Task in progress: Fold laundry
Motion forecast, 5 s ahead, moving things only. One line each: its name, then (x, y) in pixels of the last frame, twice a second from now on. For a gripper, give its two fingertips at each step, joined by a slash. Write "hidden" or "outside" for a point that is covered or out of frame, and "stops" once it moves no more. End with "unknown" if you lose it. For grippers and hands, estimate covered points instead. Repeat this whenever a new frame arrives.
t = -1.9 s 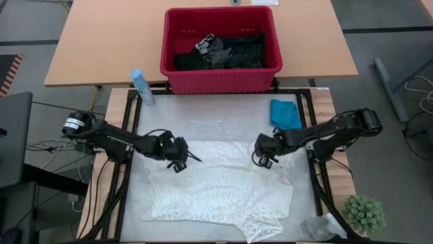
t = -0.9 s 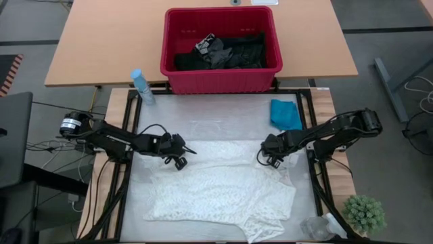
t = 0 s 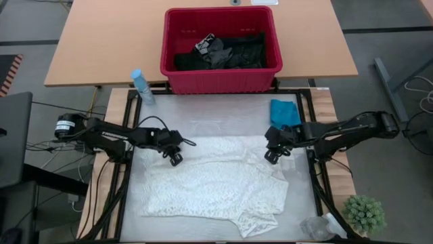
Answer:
robot's left gripper: (180, 150)/(181, 150) (173, 138)/(176, 144) (207, 128)/(209, 135) (239, 138)/(240, 145) (244, 146)/(246, 153) (246, 143)/(248, 150) (245, 147)/(247, 153) (245, 151)/(247, 157) (247, 156)/(247, 156) stops
robot's right gripper: (266, 148)/(267, 145) (264, 154)/(267, 149) (266, 157)/(268, 152) (270, 162)/(273, 157) (271, 164)/(274, 159) (271, 164)/(273, 159) (271, 164)/(273, 159) (270, 164)/(273, 159) (275, 164)/(278, 159) (270, 169)/(276, 163) (271, 173)/(276, 166)

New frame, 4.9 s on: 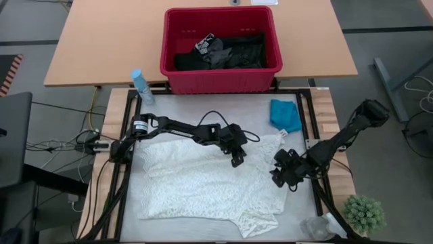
robot's left gripper: (247, 155)/(247, 155) (246, 151)/(246, 151) (246, 151)/(247, 151) (246, 151)/(246, 151) (246, 150)/(247, 150) (247, 150)/(247, 150) (247, 149)/(247, 149) (247, 145)/(247, 145) (244, 145)/(244, 145) (241, 145)/(241, 145) (239, 146)/(239, 146)
robot's right gripper: (270, 173)/(274, 166) (271, 178)/(274, 173) (275, 174)/(276, 171) (272, 173)/(276, 166) (271, 173)/(273, 169) (270, 169)/(270, 169) (270, 154)/(270, 154) (269, 150)/(269, 150) (266, 145)/(266, 145) stops

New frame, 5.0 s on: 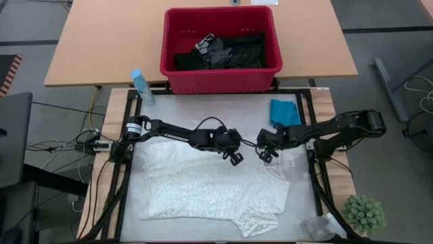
robot's left gripper: (239, 146)/(239, 146) (239, 151)/(239, 151) (236, 152)/(236, 152) (234, 149)/(236, 153) (230, 138)/(234, 144) (238, 144)/(242, 150) (235, 145)/(240, 152) (232, 148)/(236, 154) stops
robot's right gripper: (264, 143)/(264, 143) (264, 142)/(265, 141) (264, 142)/(265, 141) (264, 143)/(265, 142) (265, 143)/(265, 142) (265, 142)/(266, 141) (265, 142)/(266, 141) (266, 142)/(266, 141) (265, 141)/(266, 140) (266, 143)/(269, 137) (253, 148)/(254, 144)

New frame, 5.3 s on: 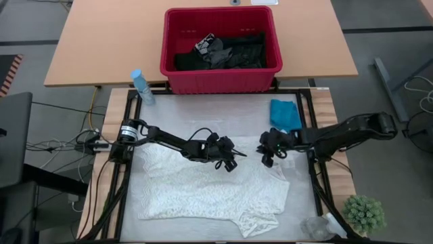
robot's left gripper: (231, 146)/(235, 153) (231, 146)/(235, 153) (227, 146)/(231, 153) (242, 148)/(245, 154) (238, 152)/(239, 153) (241, 154)/(241, 155) (234, 148)/(236, 155) (231, 144)/(233, 151) (218, 149)/(218, 158) (188, 170)/(187, 180) (167, 196)/(164, 207)
robot's right gripper: (256, 152)/(257, 149) (261, 151)/(262, 149) (260, 150)/(262, 148) (260, 150)/(261, 148) (260, 150)/(262, 148) (262, 150)/(263, 148) (260, 152)/(263, 147) (255, 148)/(257, 142) (256, 173)/(254, 166) (252, 180)/(250, 172) (243, 210)/(242, 201)

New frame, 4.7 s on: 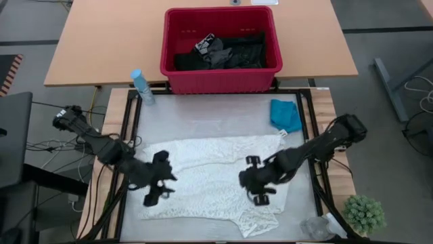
robot's left gripper: (177, 181)/(175, 191) (164, 204)/(162, 215) (167, 219)/(166, 230) (168, 218)/(167, 228) (167, 216)/(166, 227) (164, 220)/(162, 230) (161, 213)/(160, 223) (163, 212)/(162, 221) (163, 211)/(163, 219) (163, 214)/(163, 217) (162, 218)/(162, 218)
robot's right gripper: (247, 192)/(246, 183) (243, 217)/(241, 208) (243, 221)/(241, 212) (236, 221)/(236, 213) (234, 225)/(234, 216) (235, 226)/(235, 217) (235, 226)/(235, 217) (237, 225)/(237, 216) (240, 229)/(241, 221) (246, 222)/(246, 219) (249, 220)/(249, 220)

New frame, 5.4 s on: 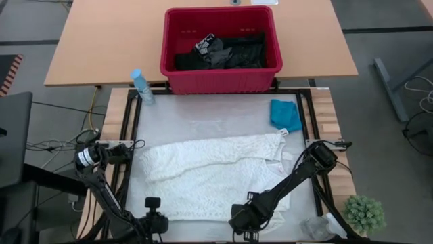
white lace top: (218, 182) (218, 181) (218, 176) (218, 172) (217, 169) (216, 166) (216, 165) (216, 164) (216, 163) (216, 160) (215, 158)
robot's left gripper: (165, 219)/(165, 219) (166, 215)/(166, 215) (168, 200)/(168, 200) (166, 187)/(166, 187) (165, 177)/(165, 177) (165, 168)/(165, 168) (169, 164)/(169, 164) (167, 165)/(167, 165) (165, 160)/(165, 160) (166, 157)/(166, 157) (161, 155)/(163, 159)
robot's right gripper: (251, 222)/(251, 222) (247, 211)/(247, 211) (249, 199)/(249, 199) (247, 187)/(247, 187) (246, 172)/(246, 171) (244, 160)/(244, 160) (244, 156)/(244, 156) (243, 156)/(243, 156) (242, 153)/(242, 152) (239, 149)/(239, 147) (239, 145)/(239, 143)

